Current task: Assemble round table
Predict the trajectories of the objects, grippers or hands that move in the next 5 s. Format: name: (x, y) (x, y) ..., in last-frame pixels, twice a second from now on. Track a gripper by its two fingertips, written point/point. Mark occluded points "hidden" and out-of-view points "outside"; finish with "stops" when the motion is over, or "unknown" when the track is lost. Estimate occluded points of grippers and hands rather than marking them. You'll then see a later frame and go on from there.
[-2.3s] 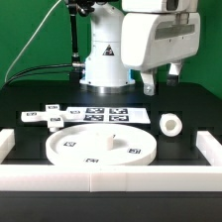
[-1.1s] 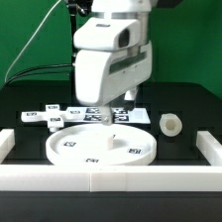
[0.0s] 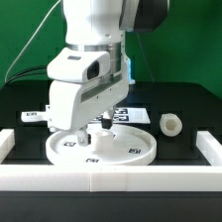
white round tabletop: (101, 146) (101, 146) (102, 145) (112, 146) (134, 147) (147, 147) stops
gripper: (85, 144)/(103, 130) (88, 149)/(106, 134) (94, 146)/(104, 137) (103, 147)/(113, 137) (126, 149)/(134, 139) (142, 149)/(148, 139) (140, 152)/(149, 137) (135, 120)/(153, 111) (164, 104)/(184, 98) (167, 104)/(187, 97) (170, 112)/(191, 105)

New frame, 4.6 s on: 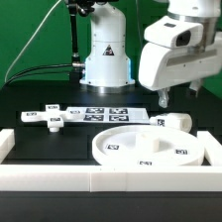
white cylindrical table leg: (172, 122) (172, 122) (172, 122) (171, 122) (169, 122) (167, 121) (167, 121) (167, 121) (166, 121) (165, 120) (162, 117)
gripper: (169, 108)/(190, 101) (171, 113)/(192, 104) (169, 111)/(189, 102) (170, 115)/(190, 105) (167, 120)/(188, 115) (164, 115)/(187, 112) (162, 114)/(185, 110) (163, 117)/(185, 113) (163, 128)/(185, 123) (168, 128)/(181, 125) (173, 115)/(181, 112)

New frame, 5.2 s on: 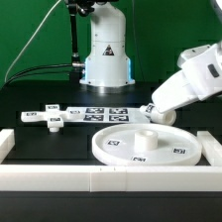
white cylindrical table leg: (160, 114) (166, 113) (163, 113) (162, 113) (162, 113) (162, 113) (162, 113) (162, 113) (162, 112) (162, 108) (161, 101)
gripper: (176, 106)/(177, 106) (175, 107)/(175, 107) (165, 107)/(176, 104) (157, 106)/(179, 104) (155, 107)/(177, 104) (158, 101)/(180, 99) (160, 103)/(180, 100) (159, 112)/(180, 109) (159, 117)/(177, 113) (162, 116)/(174, 114) (161, 94)/(174, 89)

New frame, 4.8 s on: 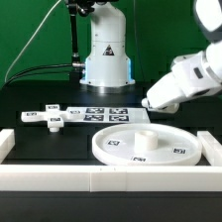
white cylindrical table leg: (162, 104) (160, 98) (164, 91) (165, 85) (155, 84) (146, 84) (146, 92) (151, 96) (155, 100) (154, 104) (152, 107)
gripper: (163, 106)/(175, 103) (163, 99)/(175, 95) (168, 75)/(182, 73) (163, 76)/(179, 74) (152, 75)/(168, 73) (129, 71)/(148, 71) (130, 80)/(149, 81) (139, 80)/(159, 79) (144, 88)/(164, 86) (142, 92)/(162, 90) (144, 94)/(164, 92)

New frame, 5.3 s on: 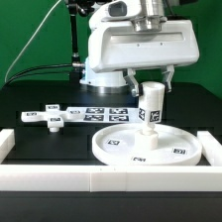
white round tabletop: (147, 145) (142, 144) (130, 146) stops
white cylindrical table leg: (151, 107) (144, 112) (132, 117) stops
gripper: (141, 95)/(161, 93) (133, 100)/(154, 98) (122, 104)/(143, 103) (116, 97)/(149, 96) (113, 80)/(147, 81) (119, 84)/(155, 82) (123, 85)/(157, 78) (117, 78)/(153, 77) (111, 88)/(148, 86) (113, 98)/(149, 96) (111, 105)/(146, 102)

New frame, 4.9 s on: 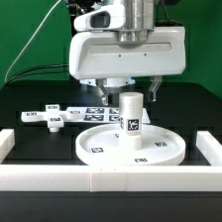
white round tabletop: (130, 146) (134, 146) (138, 146) (144, 147) (148, 147) stops
white cylindrical table leg: (131, 117) (134, 118) (137, 118) (144, 118) (148, 119) stops
gripper: (111, 104)/(146, 101) (119, 105)/(140, 103) (123, 105)/(146, 103) (133, 104)/(154, 104) (140, 105)/(155, 107) (144, 105)/(156, 107) (141, 106)/(173, 107) (134, 109)/(172, 106) (134, 112)/(167, 106) (146, 112)/(169, 104) (149, 113)/(160, 104)

